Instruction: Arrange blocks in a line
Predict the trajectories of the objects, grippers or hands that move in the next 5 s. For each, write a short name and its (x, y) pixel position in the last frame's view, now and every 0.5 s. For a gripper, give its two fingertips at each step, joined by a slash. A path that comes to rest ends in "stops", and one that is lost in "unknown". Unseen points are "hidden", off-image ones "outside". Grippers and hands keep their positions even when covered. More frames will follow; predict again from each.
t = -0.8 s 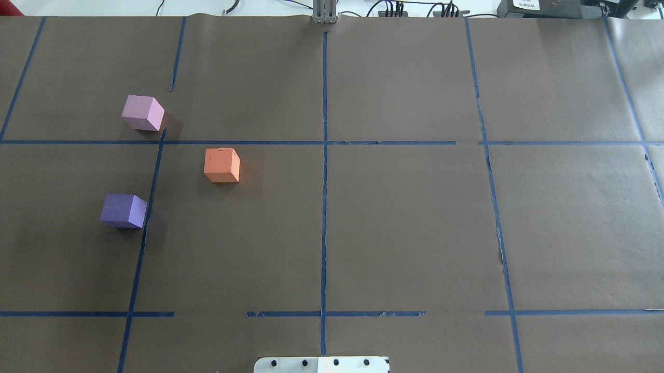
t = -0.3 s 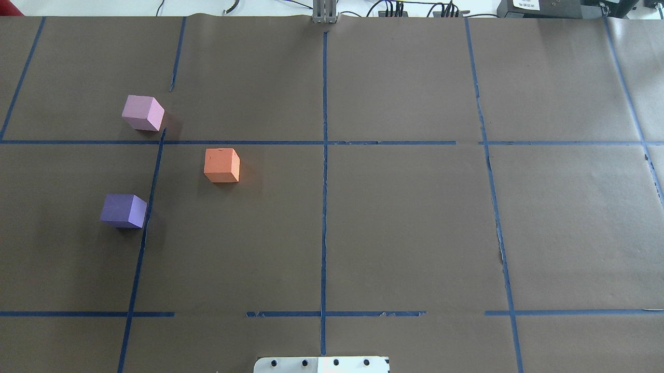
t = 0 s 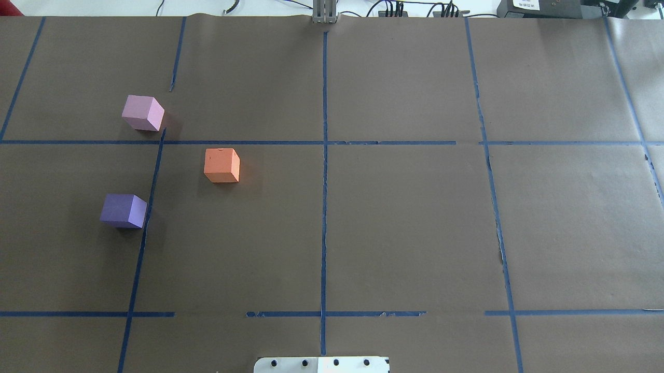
orange block: (222, 165) (222, 165) (222, 165) (222, 165) (221, 164) (210, 158) (164, 156) (116, 154) (124, 157) (129, 158) (131, 158)
robot's left gripper: outside (80, 97)/(114, 98) (186, 132)/(222, 128) (206, 156)/(242, 150) (209, 171)/(243, 166) (204, 165)/(228, 163) (116, 155)/(141, 157) (107, 158)/(131, 159) (115, 160)/(139, 161) (112, 162)/(146, 165) (76, 129)/(114, 131)

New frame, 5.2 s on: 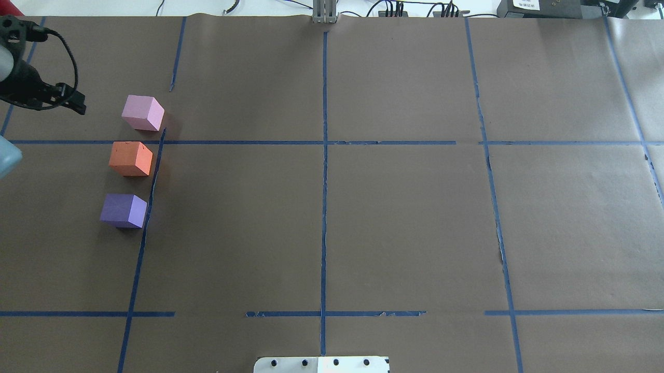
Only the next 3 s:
robot's left gripper: (40, 107)/(81, 112) outside outside stops

